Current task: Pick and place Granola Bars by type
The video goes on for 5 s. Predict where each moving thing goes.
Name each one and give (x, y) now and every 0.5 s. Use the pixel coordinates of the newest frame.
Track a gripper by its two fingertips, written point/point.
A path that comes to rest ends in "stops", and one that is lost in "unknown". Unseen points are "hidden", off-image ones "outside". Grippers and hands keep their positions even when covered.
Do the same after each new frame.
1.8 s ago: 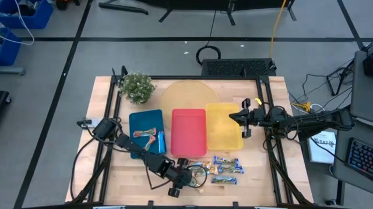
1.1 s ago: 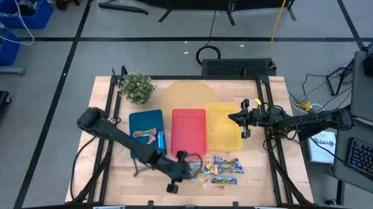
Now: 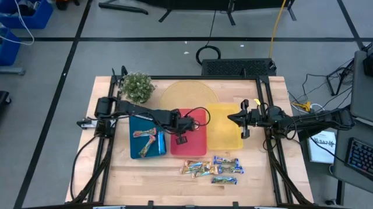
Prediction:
orange granola bar: (188, 126) (186, 128) (186, 128) (186, 128) (186, 128) (186, 128) (186, 127) (186, 146) (185, 150) stops
robot's left gripper: (182, 126)/(183, 128) (182, 124)/(183, 129) (190, 136)/(190, 145) (186, 157)/(186, 164) (190, 168)/(189, 176) (193, 161)/(191, 173) (194, 162)/(193, 173) (193, 167)/(191, 178) (195, 167)/(193, 178) (194, 164)/(192, 176) (191, 164)/(191, 175)

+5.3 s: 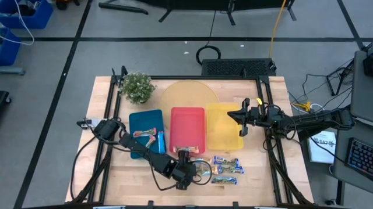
orange granola bar: (192, 171) (191, 172) (188, 159) (186, 145) (185, 136) (186, 139) (186, 143) stops
robot's left gripper: (192, 165)/(191, 174) (191, 170)/(191, 172) (190, 154)/(190, 156) (186, 137)/(186, 138) (186, 136)/(186, 137) (187, 137)/(187, 139) (187, 137)/(187, 142) (184, 158)/(182, 163) (155, 153)/(155, 153) (146, 137)/(146, 137) (145, 135)/(146, 137)
robot's right gripper: (227, 112)/(227, 112) (227, 112)/(227, 112) (227, 112)/(227, 112) (227, 113)/(227, 113) (227, 112)/(227, 112) (227, 112)/(227, 112) (227, 112)/(227, 112) (227, 112)/(227, 112) (227, 112)/(227, 112) (220, 123)/(220, 123) (204, 156)/(204, 156)

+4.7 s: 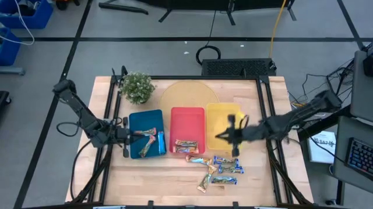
orange granola bar: (207, 179) hidden hidden hidden hidden (201, 176) (190, 155) (184, 126) (185, 128) stops
robot's right gripper: (215, 136)/(215, 136) (195, 164)/(195, 164) (202, 182)/(199, 177) (208, 187)/(203, 179) (207, 184)/(203, 178) (199, 189)/(197, 186) (178, 146)/(178, 143) (178, 126)/(179, 124) (181, 127)/(182, 124) (190, 132)/(191, 124) (194, 160)/(195, 151)

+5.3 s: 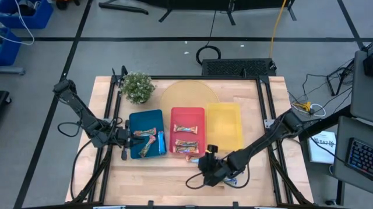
orange granola bar: (199, 160) (199, 160) (199, 160) (198, 165) (198, 168) (195, 172) (188, 154) (187, 142) (187, 139) stops
yellow tray: (224, 126) (224, 126) (224, 126) (229, 131) (227, 133) (225, 137) stops
robot's right gripper: (198, 167)/(200, 159) (200, 166)/(201, 158) (202, 163)/(203, 156) (202, 170)/(202, 163) (201, 169)/(201, 164) (199, 178)/(199, 175) (191, 154)/(191, 152) (191, 136)/(191, 134) (191, 138)/(192, 132) (203, 145)/(204, 139) (203, 169)/(203, 168)

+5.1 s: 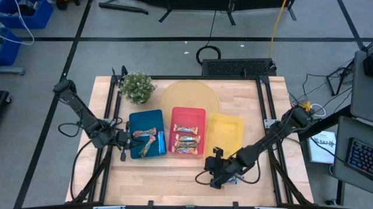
blue granola bar: (224, 181) (224, 181) (224, 181) (224, 181) hidden (224, 181) (224, 182) (224, 185) (224, 177) (225, 149) (228, 133)
robot's right gripper: (204, 170)/(204, 170) (211, 162)/(211, 162) (216, 157)/(216, 157) (211, 166)/(211, 166) (221, 184)/(221, 184) (223, 194)/(223, 188) (225, 190)/(225, 182) (224, 188)/(224, 183) (219, 192)/(219, 191) (218, 141)/(219, 139) (225, 134)/(225, 133)

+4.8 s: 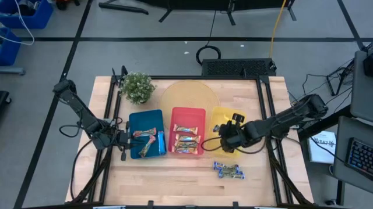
blue granola bar: (231, 174) (231, 174) (231, 174) hidden hidden hidden hidden hidden (224, 151) (229, 134) (230, 138)
robot's right gripper: (225, 130)/(225, 130) (227, 136)/(227, 134) (226, 137)/(227, 131) (219, 150)/(219, 145) (226, 175)/(226, 169) (230, 177)/(230, 171) (232, 174)/(233, 169) (230, 180)/(230, 178) (219, 150)/(219, 148) (225, 134)/(225, 132) (226, 138)/(227, 136)

